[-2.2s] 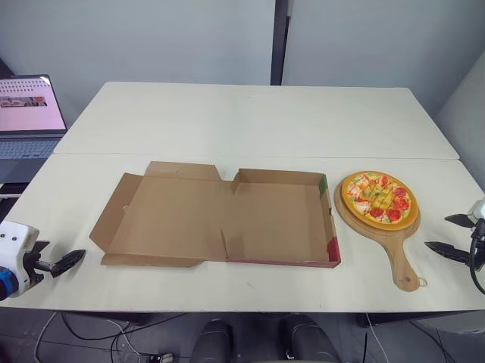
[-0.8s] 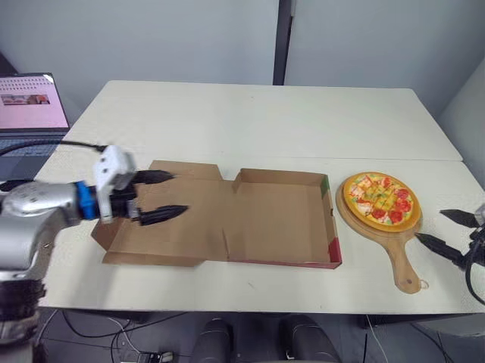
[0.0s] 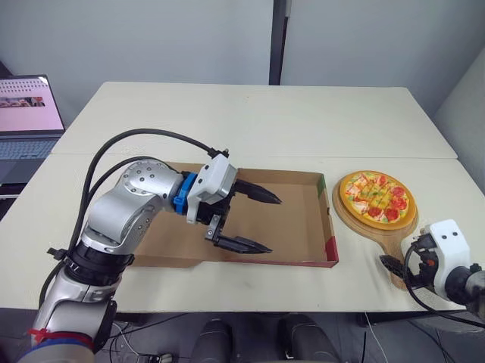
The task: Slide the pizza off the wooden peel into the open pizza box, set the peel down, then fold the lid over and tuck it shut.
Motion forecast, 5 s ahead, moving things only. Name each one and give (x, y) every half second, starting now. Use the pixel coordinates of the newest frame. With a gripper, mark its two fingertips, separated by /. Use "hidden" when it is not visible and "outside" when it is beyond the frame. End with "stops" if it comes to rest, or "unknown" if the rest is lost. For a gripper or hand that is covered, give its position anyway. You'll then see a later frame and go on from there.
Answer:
toy pizza: (378, 200) (378, 200) (373, 190) (358, 153) (339, 157) (319, 170) (299, 184) (286, 197) (275, 209) (268, 216) (268, 216)
wooden pizza peel: (380, 220) (380, 220) (374, 211) (363, 173) (351, 167) (340, 170) (328, 173) (350, 178) (379, 183) (396, 192) (395, 205)
left gripper: (282, 202)/(273, 251) (281, 198)/(276, 244) (280, 194)/(277, 240) (243, 186)/(245, 225) (229, 188)/(232, 228) (221, 194)/(223, 235) (214, 200)/(215, 242) (221, 191)/(223, 234) (232, 179)/(236, 222) (234, 172)/(241, 214) (225, 171)/(234, 210)
right gripper: (405, 246)/(380, 257) (397, 239)/(377, 248) (394, 237)/(380, 241) (401, 198)/(386, 207) (394, 188)/(381, 199) (384, 185)/(374, 198) (373, 181)/(366, 197) (392, 193)/(382, 205) (418, 208)/(405, 216) (434, 216)/(416, 224) (434, 213)/(411, 226)

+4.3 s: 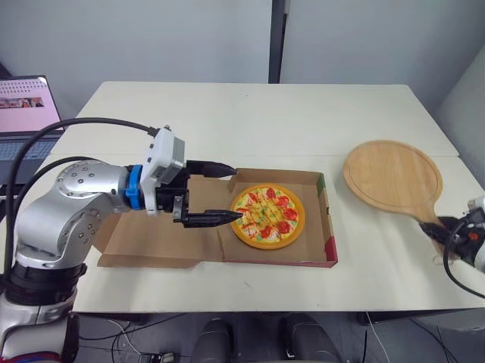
toy pizza: (268, 216) (268, 216) (268, 216) (268, 216) (268, 216) (268, 216) (268, 216) (268, 216) (268, 216) (260, 220) (250, 224)
wooden pizza peel: (397, 187) (395, 200) (394, 212) (393, 220) stops
cardboard pizza box: (217, 216) (217, 216) (217, 216) (217, 216) (217, 216) (217, 216) (217, 216) (217, 216) (215, 214) (218, 205) (221, 195)
left gripper: (238, 172)/(243, 215) (229, 171)/(237, 212) (220, 171)/(230, 208) (202, 185)/(211, 217) (169, 220)/(170, 243) (137, 255)/(130, 269) (141, 237)/(136, 266) (139, 247)/(139, 254) (139, 250)/(139, 255) (143, 214)/(142, 219) (149, 177)/(147, 182)
right gripper: (433, 217)/(418, 223) (434, 214)/(413, 225) (435, 211)/(407, 228) (410, 203)/(385, 226) (349, 186)/(338, 219) (288, 169)/(292, 212) (286, 169)/(289, 210) (288, 169)/(291, 211) (292, 168)/(291, 209) (298, 183)/(298, 210) (303, 204)/(303, 216)

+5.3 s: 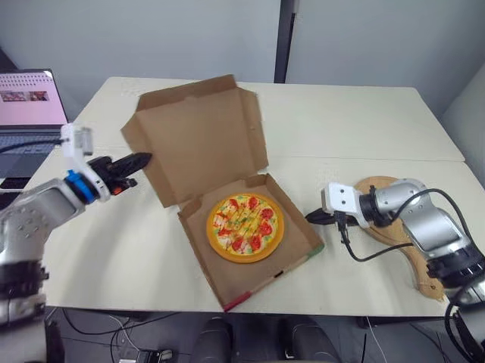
toy pizza: (245, 227) (246, 221) (247, 214) (248, 212) (251, 210) (255, 207) stops
cardboard pizza box: (223, 189) (234, 182) (244, 175) (249, 172) (252, 170) (256, 160) (256, 181) (254, 191) (252, 200) (252, 206) (255, 208)
left gripper: (152, 154)/(149, 159) (173, 140)/(171, 144) (195, 125)/(194, 129) (205, 119)/(203, 122) (212, 116)/(211, 119) (214, 104)/(212, 107) (213, 130)/(211, 133) (208, 145)/(207, 148) (203, 159)/(202, 163) (201, 169)/(200, 173) (202, 171)/(202, 176)
right gripper: (305, 216)/(306, 219) (314, 182)/(307, 189) (322, 148)/(307, 159) (318, 131)/(309, 139) (316, 123)/(315, 126) (321, 111)/(320, 114) (318, 138)/(318, 141) (312, 156)/(311, 159) (305, 174)/(304, 177) (306, 177)/(304, 180) (318, 157)/(316, 161)

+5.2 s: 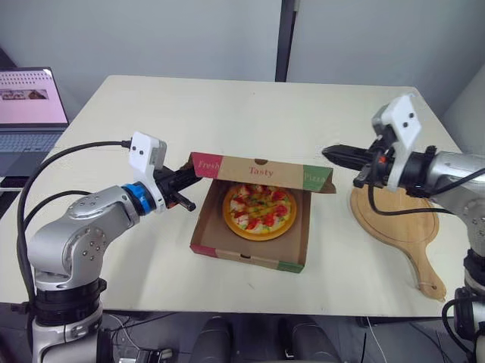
cardboard pizza box: (256, 209) (255, 214) (254, 218) (255, 218) (256, 220) (251, 219) stops
left gripper: (203, 172)/(202, 177) (178, 147)/(186, 156) (174, 131)/(186, 142) (238, 157)/(239, 160) (250, 179)/(250, 182) (250, 181)/(250, 183) (248, 194)/(248, 197) (244, 209)/(244, 212) (243, 214)/(243, 216) (242, 216)/(241, 218) (241, 218)/(240, 220)
right gripper: (323, 150)/(321, 153) (309, 162)/(308, 165) (297, 172)/(296, 175) (300, 172)/(300, 175) (323, 180)/(323, 183) (315, 205)/(314, 209) (326, 212)/(326, 216) (335, 217)/(333, 226) (310, 221)/(304, 248) (312, 223)/(304, 253) (321, 223)/(312, 253)

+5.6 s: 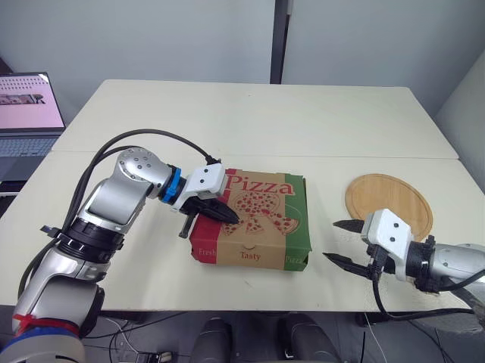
left gripper: (239, 220)/(238, 222) (239, 219)/(239, 222) (240, 218)/(239, 221) (241, 218)/(240, 221) (241, 219)/(241, 222) (242, 221)/(241, 224) (242, 223)/(242, 225) (242, 223)/(241, 225) (239, 228)/(239, 231) (229, 219)/(229, 222) (187, 218)/(186, 221)
right gripper: (333, 224)/(322, 253) (321, 236)/(318, 243) (309, 241)/(308, 245) (315, 240)/(312, 247) (317, 234)/(311, 257) (295, 227)/(286, 266) (293, 217)/(281, 254) (293, 210)/(281, 247) (296, 219)/(283, 255) (279, 224)/(273, 236) (274, 232)/(273, 235)

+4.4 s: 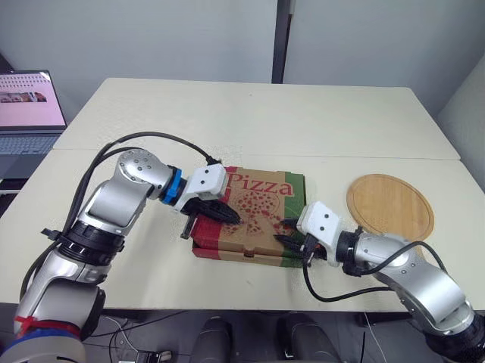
cardboard pizza box: (252, 217) (252, 217) (252, 217) (257, 217) (263, 216) (265, 216) (265, 216) (265, 216) (264, 217) (262, 219) (268, 222)
left gripper: (241, 220)/(240, 223) (183, 216)/(183, 219) (199, 225)/(199, 228) (206, 225)/(205, 229) (213, 226)/(212, 230) (216, 223)/(215, 226) (226, 222)/(225, 225) (207, 196)/(207, 199) (210, 208)/(210, 211) (211, 214)/(210, 217) (207, 220)/(206, 222)
right gripper: (280, 222)/(273, 236) (274, 232)/(273, 235) (274, 234)/(273, 237) (272, 232)/(271, 235) (270, 231)/(270, 234) (271, 231)/(270, 234) (274, 235)/(274, 238) (320, 202)/(319, 204) (318, 218)/(317, 220) (323, 219)/(323, 222) (356, 208)/(355, 210)

